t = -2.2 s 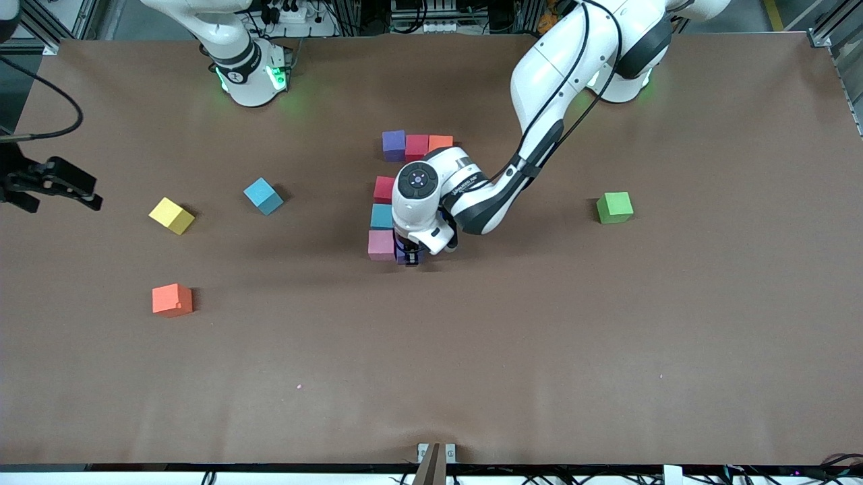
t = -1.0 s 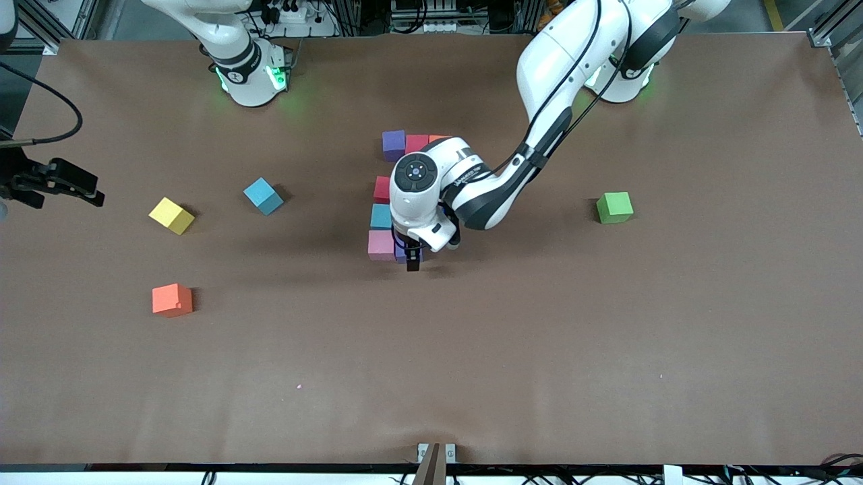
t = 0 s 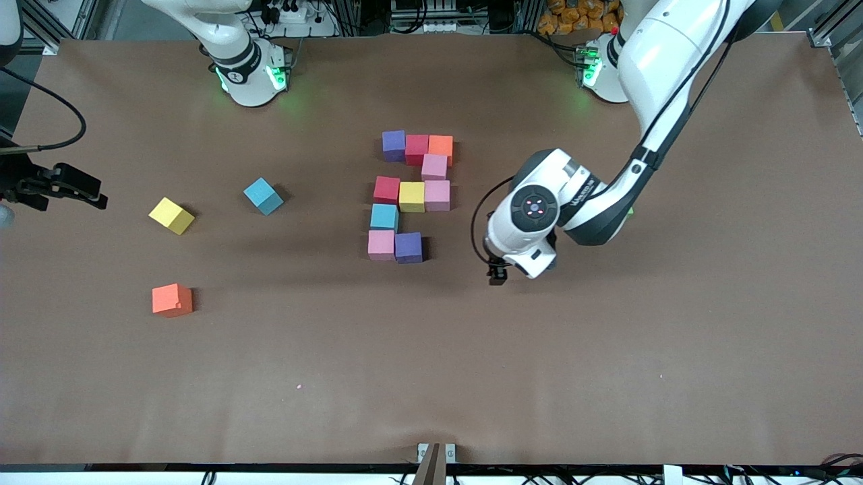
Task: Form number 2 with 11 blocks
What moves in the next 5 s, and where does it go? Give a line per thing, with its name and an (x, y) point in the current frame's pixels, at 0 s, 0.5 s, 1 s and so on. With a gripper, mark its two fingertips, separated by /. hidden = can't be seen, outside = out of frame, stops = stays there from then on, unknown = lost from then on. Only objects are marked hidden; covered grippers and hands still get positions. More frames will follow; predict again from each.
green block: (615, 207) hidden hidden (615, 207) (615, 207) (615, 207) (615, 207) (614, 207) (612, 210) (601, 223) (569, 248)
robot's left gripper: (490, 273)/(488, 236) (532, 264)/(535, 228) (570, 269)/(584, 235) (592, 245)/(619, 219) (607, 226)/(639, 210) (609, 224)/(642, 212) (600, 221)/(632, 211) (599, 217)/(630, 208) (605, 217)/(625, 211) (599, 236)/(617, 225) (571, 264)/(585, 248)

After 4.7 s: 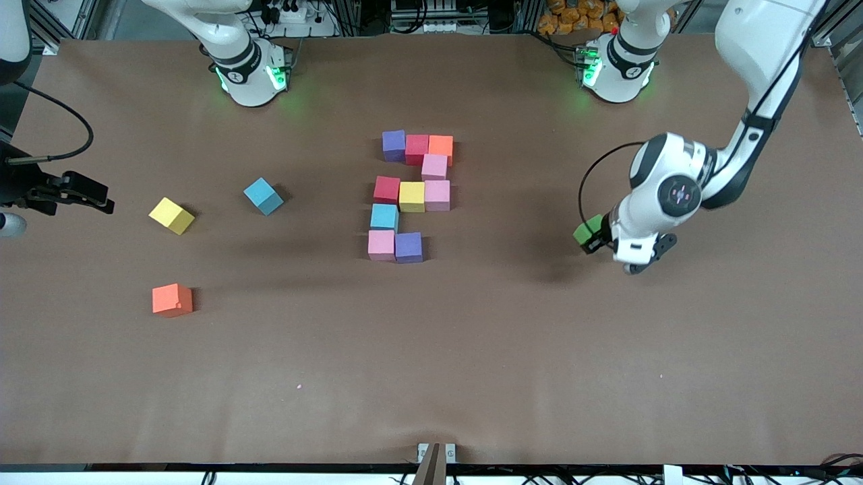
green block: (591, 233) (549, 261) (499, 263) (476, 265) (460, 264) (447, 259) (438, 252) (433, 247) stops
robot's left gripper: (588, 246)/(605, 232) (548, 278)/(560, 259) (500, 279)/(508, 257) (478, 278)/(481, 256) (462, 279)/(462, 257) (451, 273)/(449, 251) (443, 265)/(440, 244) (437, 260)/(435, 239) (438, 264)/(435, 231) stops

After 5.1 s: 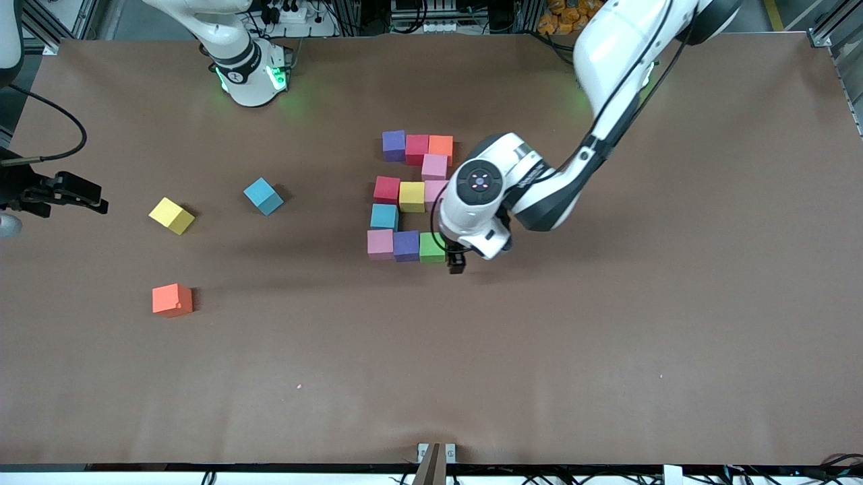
robot's left gripper: (452, 264)/(447, 227) (506, 285)/(503, 244) (559, 278)/(563, 235) (610, 265)/(622, 221) (655, 239)/(678, 199) (691, 224)/(725, 193) (701, 211)/(749, 196) (702, 195)/(757, 190) (708, 179)/(767, 178) stops
robot's right gripper: (52, 212)/(105, 208) (34, 204)/(90, 200) (13, 176)/(72, 173) (24, 185)/(81, 183) (23, 185)/(80, 182) (22, 186)/(79, 183) (22, 186)/(80, 183) (18, 186)/(76, 183) stops

